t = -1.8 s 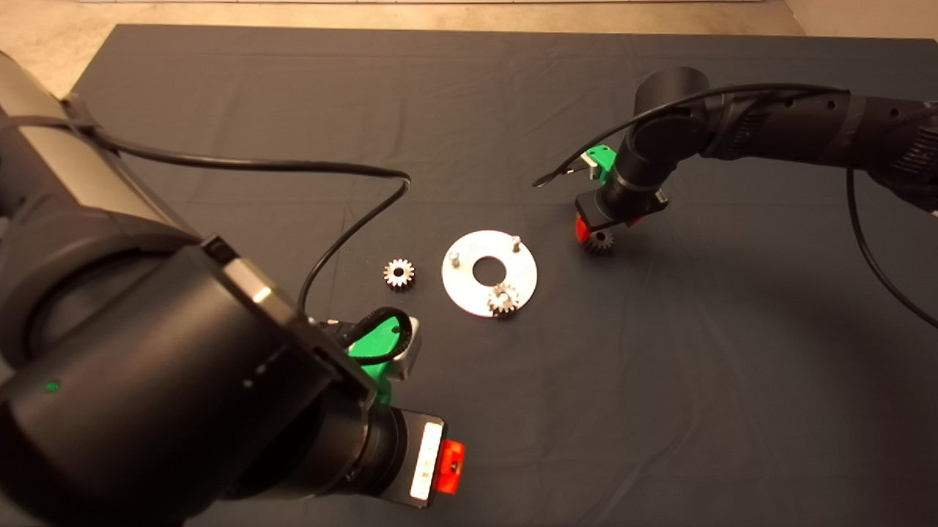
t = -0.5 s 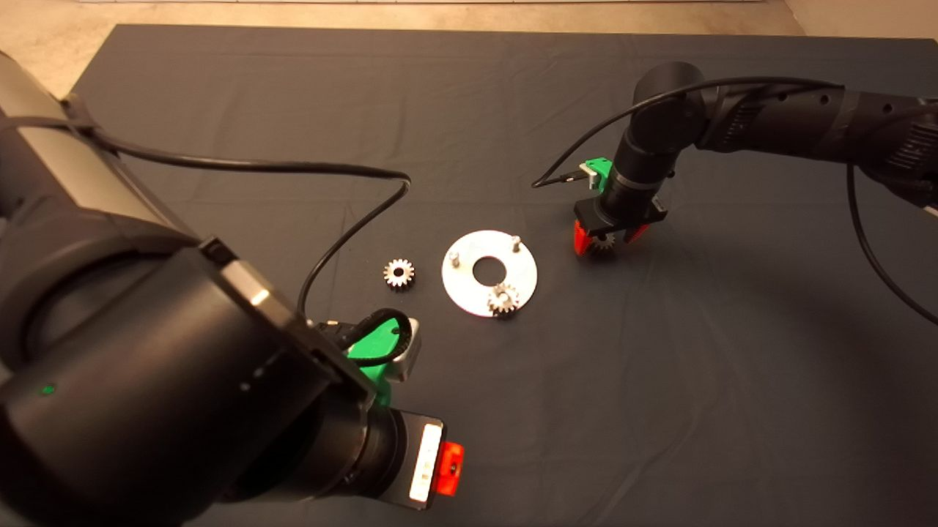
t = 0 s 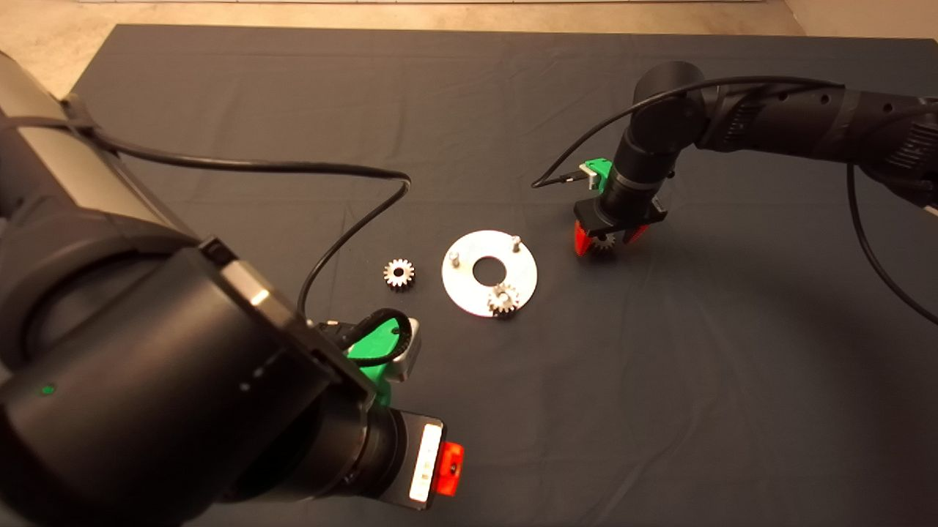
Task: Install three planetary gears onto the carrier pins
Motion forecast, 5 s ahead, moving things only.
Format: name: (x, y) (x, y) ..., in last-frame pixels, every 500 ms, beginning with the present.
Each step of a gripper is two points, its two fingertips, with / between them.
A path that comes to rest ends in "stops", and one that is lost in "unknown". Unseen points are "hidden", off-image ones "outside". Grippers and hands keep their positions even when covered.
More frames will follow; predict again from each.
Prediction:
robot's left gripper: (343, 456)/(446, 474) (343, 456)/(446, 474) (340, 460)/(444, 481) (338, 464)/(442, 486) (337, 467)/(441, 489) (335, 470)/(440, 492) (333, 474)/(437, 497) stops
robot's right gripper: (584, 253)/(623, 245) (584, 254)/(621, 245) (585, 251)/(621, 241) (586, 246)/(621, 235) (588, 254)/(618, 244) (588, 249)/(618, 238) (592, 241)/(617, 232) (593, 240)/(615, 232) (593, 240)/(615, 232) (593, 241)/(613, 233) (590, 228)/(611, 221)

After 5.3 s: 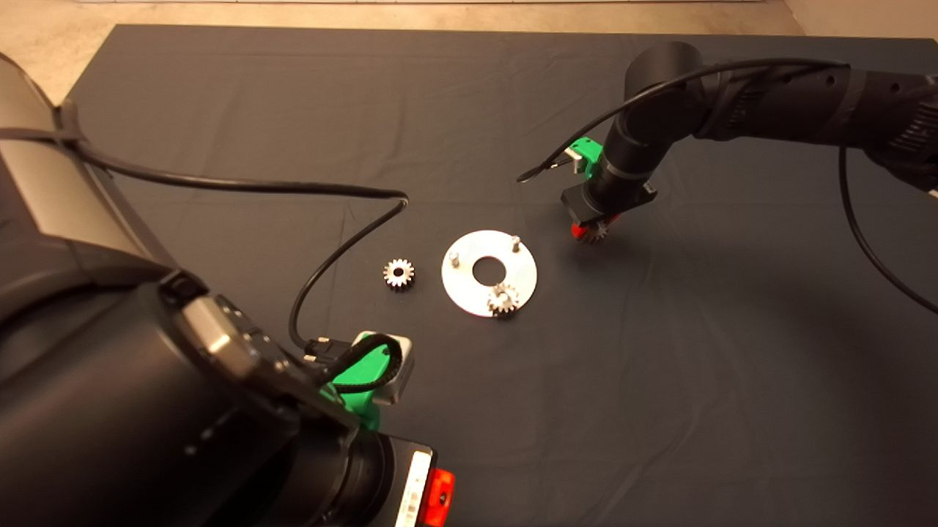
small metal gear: (595, 230) (565, 234) (538, 236) (531, 230) (528, 230) (527, 232) (527, 235) (526, 237) (526, 239) (521, 239) (517, 237)
robot's right gripper: (579, 235)/(600, 227) (546, 241)/(566, 233) (525, 237)/(546, 229) (517, 231)/(538, 222) (515, 231)/(536, 222) (514, 232)/(535, 224) (515, 232)/(536, 224) (515, 241)/(536, 232) (515, 241)/(535, 233) (507, 240)/(528, 232) (504, 239)/(525, 231)

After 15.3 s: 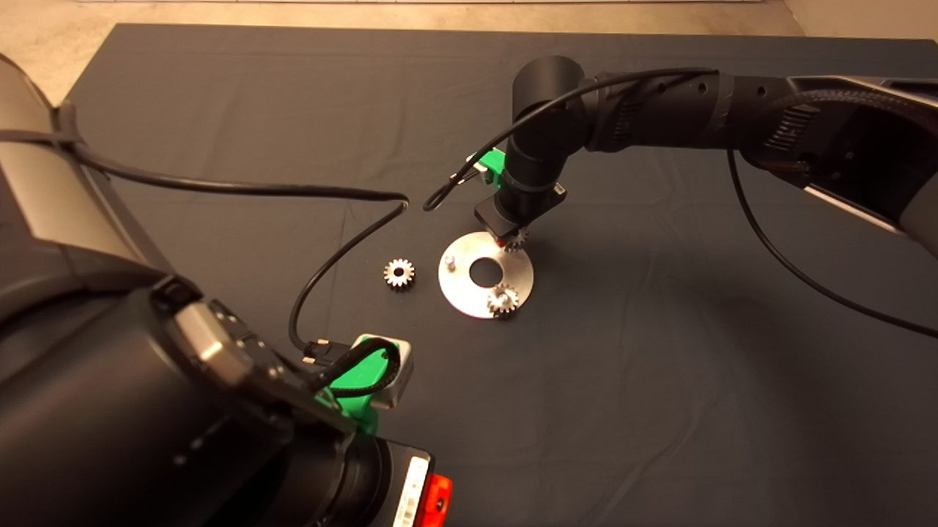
robot's left gripper: (330, 477)/(435, 503) (330, 478)/(435, 503) (330, 478)/(435, 503) (330, 478)/(435, 503) (346, 446)/(447, 468) (377, 349)/(464, 363) (379, 329)/(464, 341) (385, 341)/(467, 351) (391, 329)/(466, 337) (403, 306)/(475, 312) (398, 284)/(466, 289)
robot's right gripper: (502, 240)/(521, 228) (501, 239)/(525, 225) (501, 238)/(527, 222) (499, 217)/(529, 198) (500, 220)/(535, 198) (585, 210)/(623, 193) (611, 233)/(651, 214) (644, 296)/(686, 274) (669, 322)/(714, 300) (674, 331)/(720, 308) (675, 332)/(720, 309)

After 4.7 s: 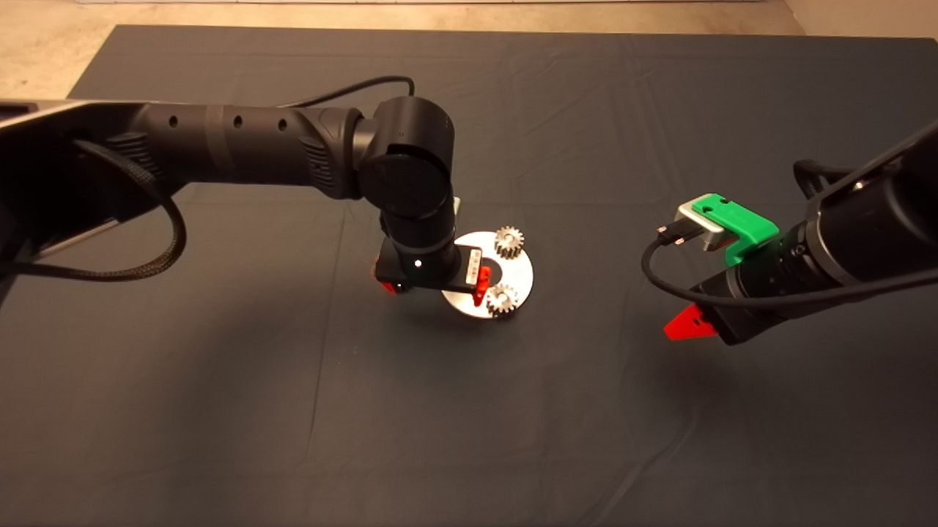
robot's left gripper: (404, 296)/(475, 303) (390, 279)/(457, 283) (360, 287)/(425, 288) (348, 293)/(412, 291) (345, 291)/(409, 286) (344, 290)/(407, 284) (341, 278)/(405, 271) (353, 269)/(416, 260) stops

